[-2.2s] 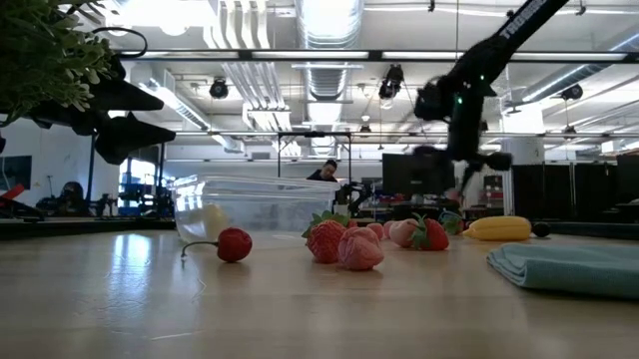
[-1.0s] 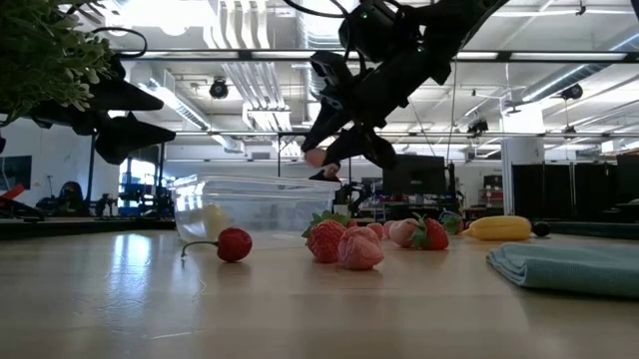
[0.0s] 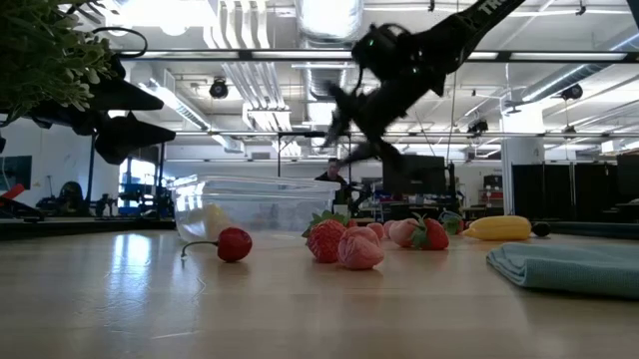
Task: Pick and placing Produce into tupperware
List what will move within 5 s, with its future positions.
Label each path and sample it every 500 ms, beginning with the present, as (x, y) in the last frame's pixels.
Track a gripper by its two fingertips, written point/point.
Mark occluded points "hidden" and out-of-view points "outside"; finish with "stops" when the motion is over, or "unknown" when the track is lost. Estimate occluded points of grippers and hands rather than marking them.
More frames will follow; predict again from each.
robot's right gripper: (311, 149)/(325, 164) (286, 67)/(291, 86) (251, 72)/(259, 87) (409, 134)/(422, 134) (496, 171)/(516, 170) (536, 200)/(563, 196) (543, 215)/(561, 209) (544, 228)/(556, 222) (531, 234)/(543, 228) (534, 235)/(545, 230) (539, 234)/(547, 231)

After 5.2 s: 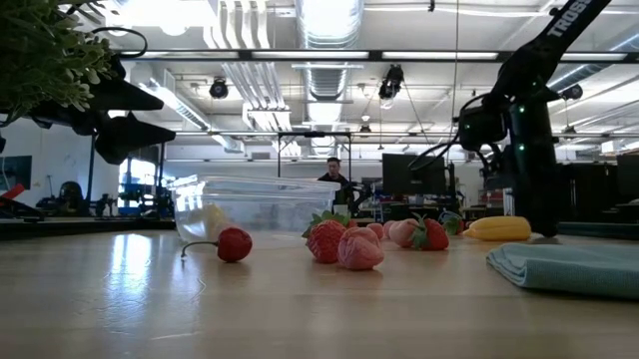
dark round berry: (547, 228) (534, 207) (411, 109) (335, 130) (288, 161) (269, 209) (264, 230) stops
robot's right gripper: (543, 233)/(551, 231) (516, 201)/(525, 205) (400, 103)/(407, 118) (321, 122)/(329, 135) (281, 167)/(289, 174) (311, 149)/(327, 155) (442, 164)/(462, 162) (467, 185)/(491, 183) (455, 209)/(477, 205) (469, 227)/(490, 223) (463, 229)/(484, 227)

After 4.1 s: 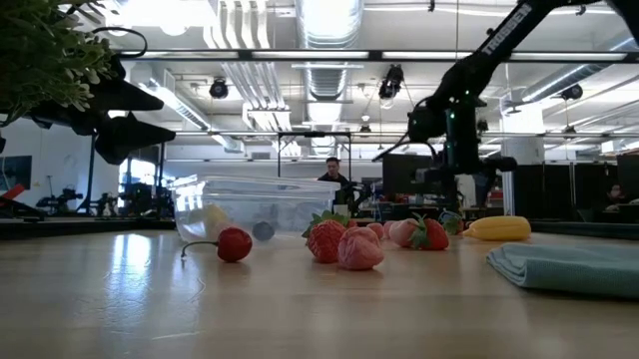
small red raspberry: hidden hidden hidden hidden hidden hidden (379, 135) (291, 153) (282, 183) (292, 217) (297, 230)
robot's right gripper: (457, 215)/(479, 211) (468, 227)/(490, 223) (463, 230)/(484, 228) (466, 231)/(480, 230) (471, 233)/(481, 232) (459, 209)/(468, 210) (366, 135)/(374, 143) (267, 142)/(277, 154) (270, 136)/(295, 149) (387, 146)/(408, 146) (461, 168)/(488, 169)

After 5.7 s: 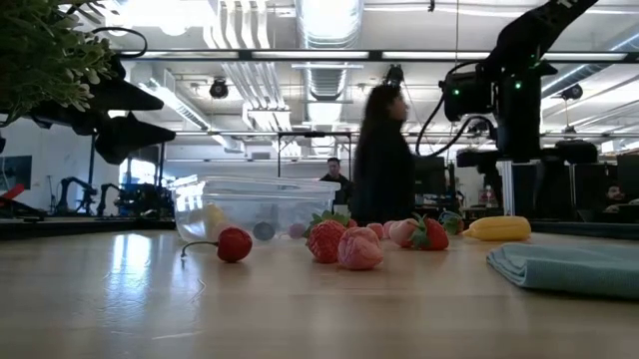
dark round berry: (264, 230) (264, 230) (264, 230) (264, 230) (264, 230) (264, 230) (264, 230) (252, 233) stops
round pinkish-red fruit: hidden hidden (522, 227) (512, 221) (465, 201) (379, 177) (294, 153) (243, 224) stops
robot's right gripper: (502, 206)/(535, 206) (509, 223)/(542, 225) (506, 235)/(538, 237) (512, 234)/(531, 236) (451, 183)/(467, 188) (330, 121)/(343, 136) (276, 155)/(294, 162) (318, 149)/(341, 152) (429, 174)/(431, 168) (489, 164)/(483, 153) (495, 169)/(480, 160)

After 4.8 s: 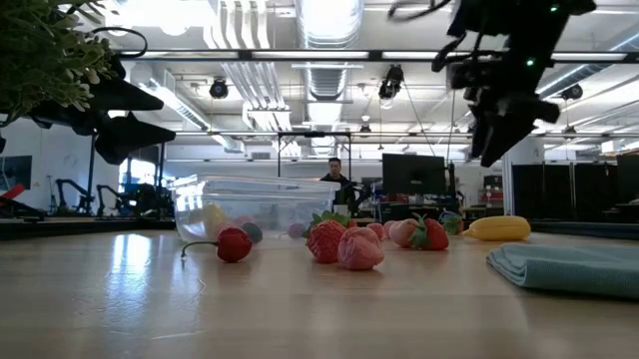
round pinkish-red fruit: (243, 226) (243, 226) (243, 226) (243, 226) (243, 226) (243, 226) (243, 226) (239, 228) (229, 232) stops
yellow toy banana bunch: (498, 228) (498, 228) (497, 228) (494, 228) (492, 226) (459, 201) (372, 149) (285, 180) (271, 224) stops
robot's right gripper: (483, 166)/(474, 157) (517, 188)/(493, 178) (520, 226)/(499, 218) (507, 231)/(489, 223) (509, 242)/(494, 234) (467, 211)/(460, 207) (361, 137)/(361, 142) (280, 170)/(282, 178) (292, 154)/(299, 160) (431, 171)/(442, 173) (497, 208)/(521, 204)

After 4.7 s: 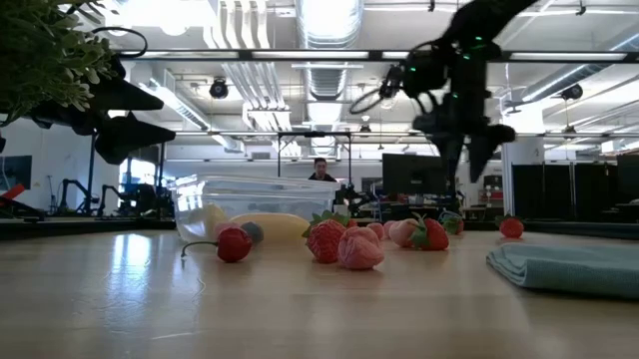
red strawberry: (511, 227) (511, 227) (511, 227) (506, 225) (470, 213) (367, 194) (272, 214) hidden hidden hidden hidden
robot's right gripper: (452, 182)/(474, 183) (497, 220)/(523, 216) (495, 236)/(520, 232) (505, 236)/(522, 234) (437, 198)/(451, 204) (309, 146)/(319, 159) (268, 167)/(284, 181) (360, 176)/(377, 180) (423, 206)/(444, 202) (439, 221)/(465, 220) (442, 233)/(466, 232)

